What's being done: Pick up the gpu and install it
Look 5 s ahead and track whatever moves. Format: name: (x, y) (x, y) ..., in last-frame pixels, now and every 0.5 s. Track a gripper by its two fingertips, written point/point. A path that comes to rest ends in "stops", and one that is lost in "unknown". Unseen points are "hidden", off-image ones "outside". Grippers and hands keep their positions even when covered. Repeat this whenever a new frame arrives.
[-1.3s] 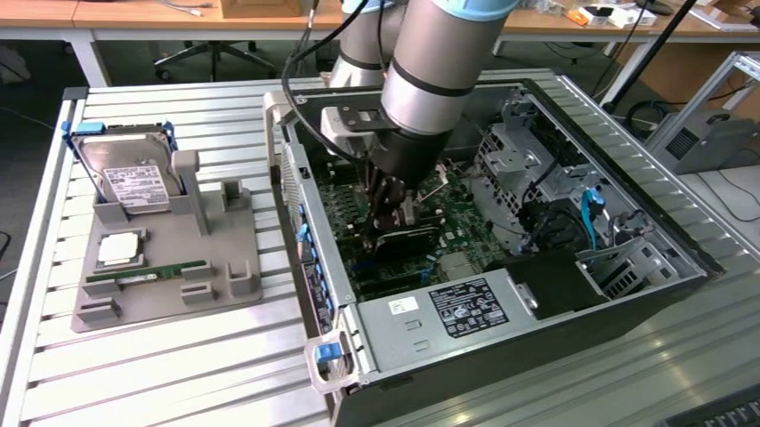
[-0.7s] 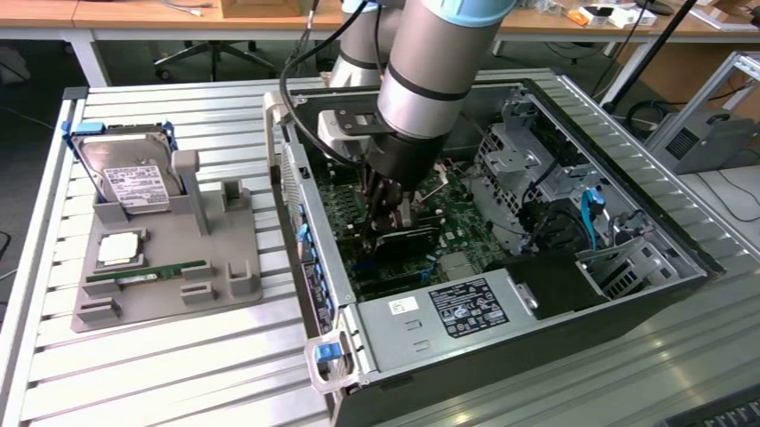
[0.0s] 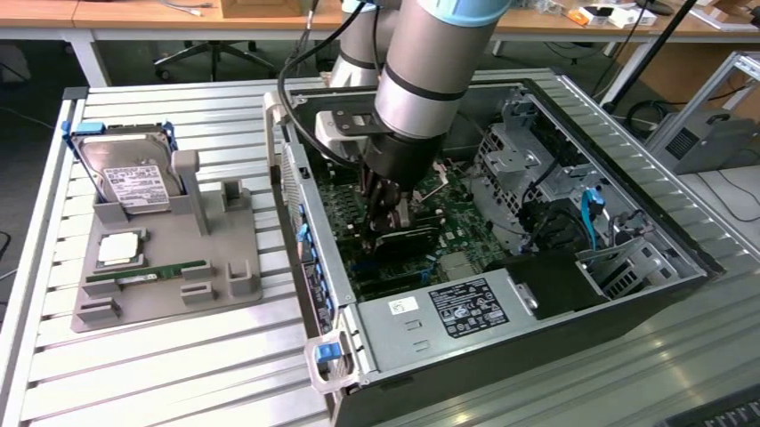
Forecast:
gripper: (368, 236)/(368, 236) (368, 235)/(368, 236) (370, 229)/(370, 230) (372, 225)/(372, 226) (383, 223)/(383, 224) (397, 221)/(397, 221) (409, 218)/(409, 218) (412, 217)/(412, 217) (420, 215)/(420, 215) (429, 213)/(429, 213) (439, 210)/(440, 211)

